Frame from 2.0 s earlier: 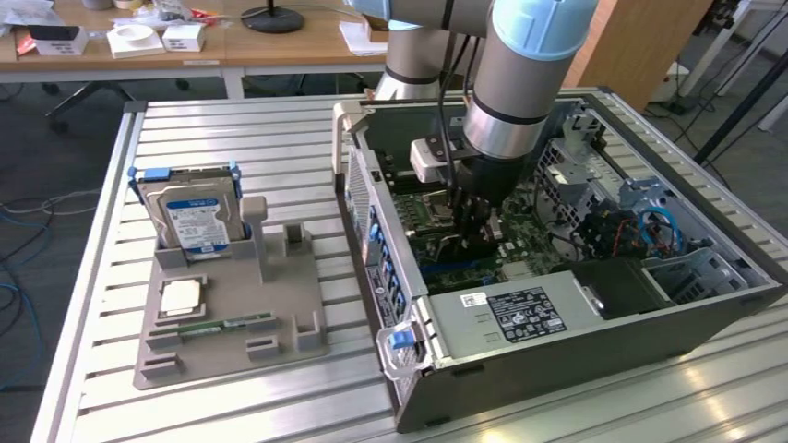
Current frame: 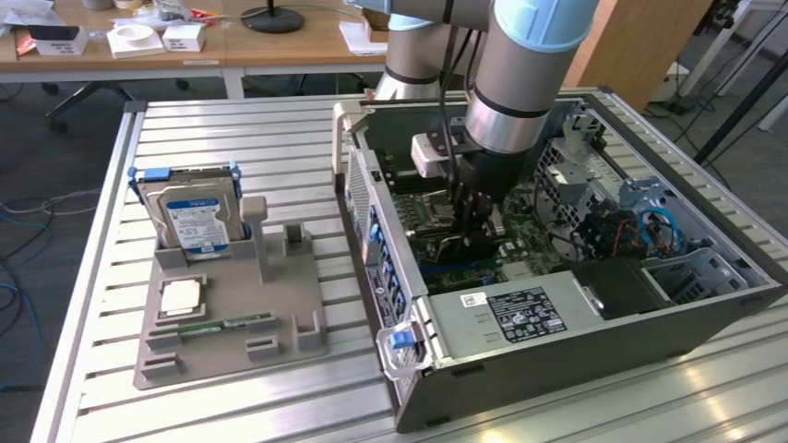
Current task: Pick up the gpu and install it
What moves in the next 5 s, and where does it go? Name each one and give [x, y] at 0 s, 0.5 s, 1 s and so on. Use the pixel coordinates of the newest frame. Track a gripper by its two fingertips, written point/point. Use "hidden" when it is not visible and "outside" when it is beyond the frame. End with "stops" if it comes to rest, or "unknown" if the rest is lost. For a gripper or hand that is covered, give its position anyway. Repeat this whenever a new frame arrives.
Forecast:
gripper: [455, 237]/[462, 251] [457, 232]/[463, 246] [459, 225]/[466, 239] [462, 216]/[469, 230] [465, 206]/[472, 220] [468, 197]/[476, 211] [471, 189]/[479, 203] stops

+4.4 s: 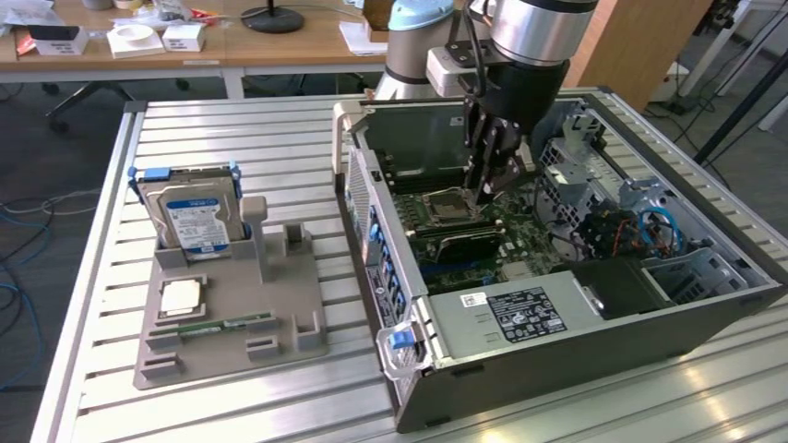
gripper: [472, 187]/[479, 201] [473, 189]/[478, 199] [475, 194]/[476, 194] [475, 194]/[476, 194] [474, 197]/[474, 198] [473, 203]/[473, 203] [471, 208]/[471, 208] [469, 213]/[469, 213] [467, 218]/[467, 218] stops

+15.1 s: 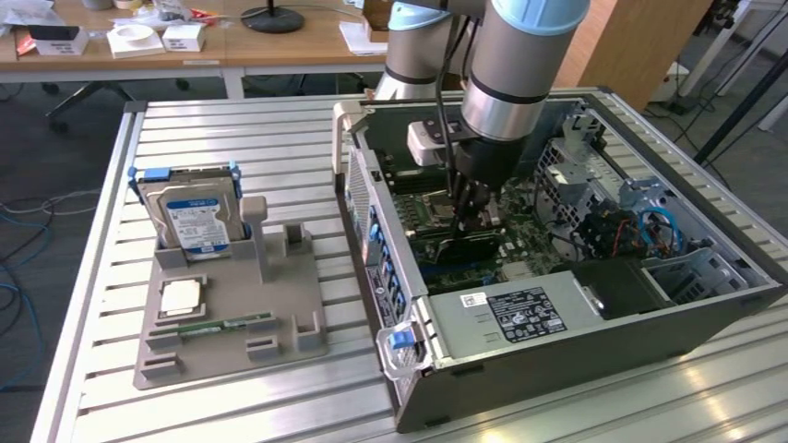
gripper: [456, 235]/[456, 235] [455, 235]/[455, 235] [455, 235]/[455, 235] [455, 235]/[455, 235] [455, 236]/[455, 236] [455, 236]/[455, 236] [455, 235]/[455, 235] [457, 230]/[457, 230] [460, 221]/[460, 221] [463, 212]/[463, 212] [466, 204]/[466, 204]

